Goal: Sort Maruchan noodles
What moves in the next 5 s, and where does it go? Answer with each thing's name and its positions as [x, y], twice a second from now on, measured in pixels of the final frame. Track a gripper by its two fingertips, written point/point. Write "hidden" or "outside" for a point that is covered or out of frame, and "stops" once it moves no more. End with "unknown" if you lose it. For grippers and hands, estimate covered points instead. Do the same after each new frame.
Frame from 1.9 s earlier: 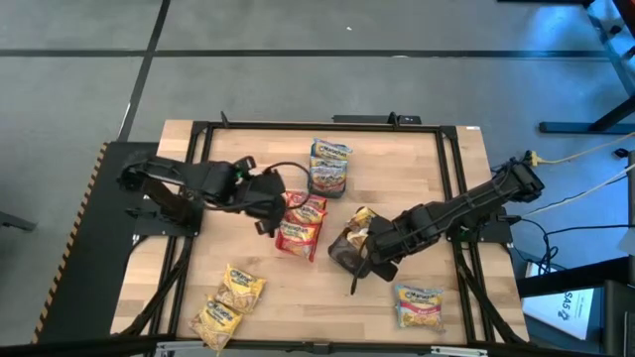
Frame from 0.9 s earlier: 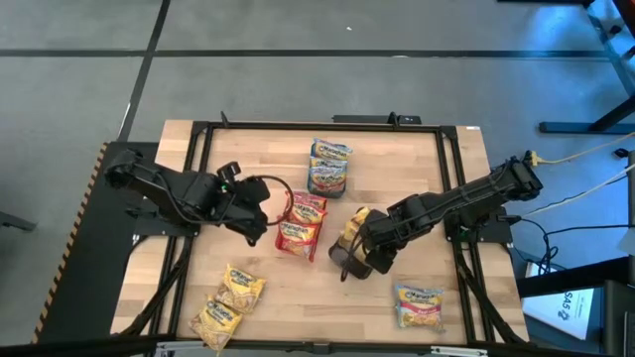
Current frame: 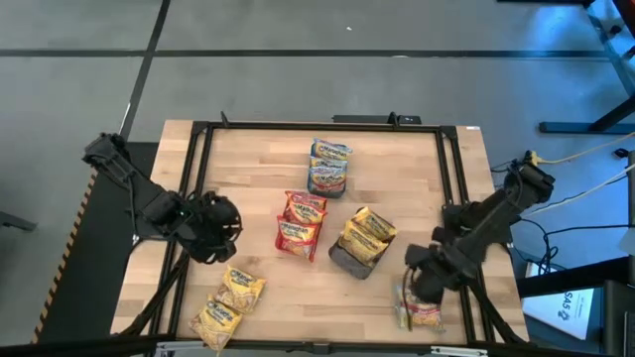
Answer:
yellow noodle packet: [239, 290] [239, 290] [239, 290] [240, 290] [241, 291] [245, 292] [253, 292] [274, 277] [301, 252] [334, 245] [350, 249]
robot's left gripper: [241, 223]/[243, 229] [241, 248]/[242, 253] [236, 268]/[238, 272] [225, 272]/[228, 275] [224, 275]/[227, 278] [230, 282]/[233, 285] [237, 281]/[237, 281] [263, 268]/[263, 268] [298, 242]/[298, 242] [339, 242]/[339, 242] [359, 252]/[359, 252]
robot's right gripper: [429, 269]/[432, 260] [426, 291]/[429, 282] [423, 289]/[426, 280] stops

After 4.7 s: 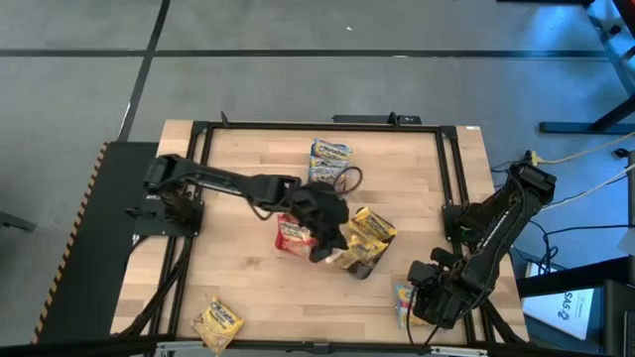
yellow noodle packet: [217, 325] [217, 325] [217, 325] [217, 325] [217, 325] [217, 325] [217, 325] [218, 326] [218, 329] [219, 329] [261, 305]
robot's left gripper: [347, 249]/[347, 249] [356, 249]/[356, 249] [352, 240]/[352, 243] [292, 245]/[292, 248] [246, 264]/[247, 268] [217, 270]/[218, 274] [211, 301]/[213, 304] [206, 310]/[211, 315] [207, 310]/[212, 316] [209, 311]/[210, 312] [251, 299]/[251, 299]
robot's right gripper: [418, 290]/[421, 281] [419, 290]/[422, 281] [421, 292]/[424, 283] [418, 291]/[421, 282] [412, 291]/[416, 282] [407, 300]/[410, 291] [406, 299]/[411, 290] [409, 301]/[415, 289] [413, 305]/[419, 292] [413, 305]/[418, 292] [408, 301]/[413, 288]

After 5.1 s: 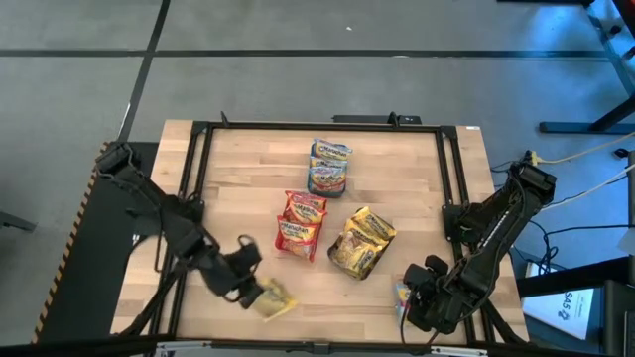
yellow noodle packet: [272, 298] [317, 273] [353, 253] [358, 256] [354, 256] stops
robot's left gripper: [263, 292]/[263, 292] [314, 241]/[314, 241] [353, 239]/[353, 239] [353, 248]/[353, 248] [347, 245]/[349, 250] [333, 245]/[336, 250] [334, 253]/[336, 259] [326, 244]/[328, 249] [252, 247]/[254, 255] [245, 254]/[247, 262] [245, 255]/[247, 263]
robot's right gripper: [408, 301]/[413, 288] [408, 301]/[413, 288] [408, 302]/[412, 288] [408, 303]/[413, 289] [416, 296]/[421, 283] [427, 297]/[431, 284] [429, 301]/[434, 287] [430, 303]/[434, 289] [430, 303]/[433, 290] [425, 312]/[428, 299] [429, 310]/[429, 306]

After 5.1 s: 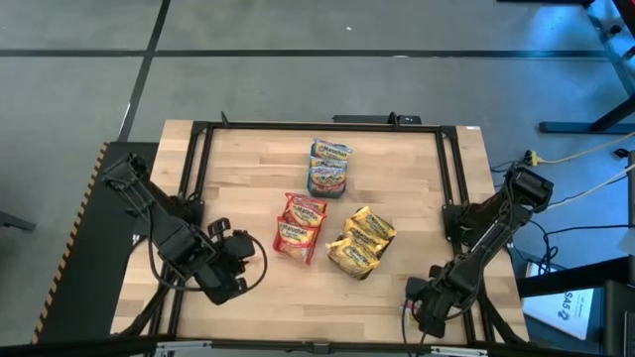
light blue noodle packet: [423, 307] [414, 294] [381, 234] [347, 175] [328, 144] [329, 155] [330, 159] stops
robot's left gripper: [246, 254]/[248, 262] [247, 253]/[249, 261] [251, 248]/[253, 255] [254, 245]/[256, 252] [256, 242]/[258, 249] [256, 242]/[258, 249] [256, 241]/[258, 249] [256, 242]/[258, 249] [256, 242]/[258, 249] [255, 241]/[258, 249] [248, 230]/[250, 238]
robot's right gripper: [429, 308]/[429, 308] [421, 291]/[421, 291] [386, 236]/[386, 236] [335, 167]/[335, 167] [334, 144]/[334, 144] [340, 157]/[340, 157] [337, 170]/[337, 170] [334, 176]/[334, 176] [336, 180]/[337, 177] [335, 183]/[340, 173] [359, 193]/[365, 181]

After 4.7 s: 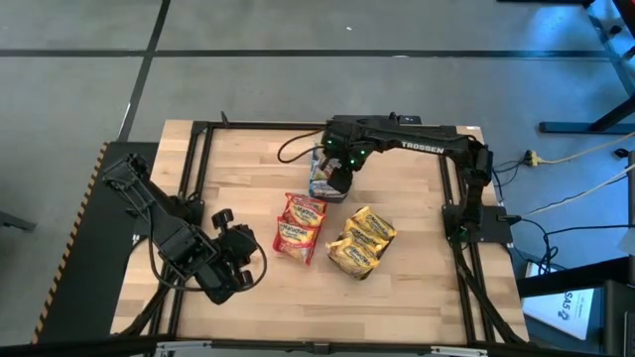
robot's left gripper: [254, 240]/[257, 248] [236, 237]/[239, 245] [227, 228]/[229, 235] [233, 257]/[235, 263] [246, 244]/[247, 249] [262, 230]/[262, 237] [261, 232]/[258, 238] [262, 228]/[259, 234] [264, 219]/[261, 225] [264, 213]/[262, 218] [266, 207]/[264, 213]
robot's right gripper: [338, 180]/[343, 170] [372, 213]/[375, 200] [383, 245]/[384, 230] [385, 263]/[385, 250] [390, 282]/[383, 266] [388, 275]/[377, 260] [385, 268]/[375, 254] [396, 257]/[387, 244] [394, 239]/[384, 228] [393, 225]/[384, 214] [387, 218]/[381, 207]

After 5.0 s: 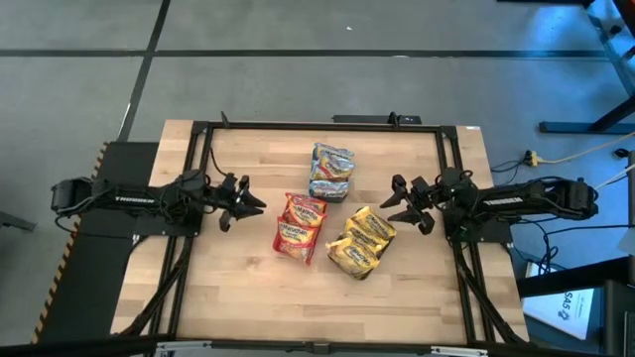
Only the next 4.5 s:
robot's right gripper: [387, 218]/[381, 207] [390, 224]/[384, 212] [407, 238]/[399, 225] stops

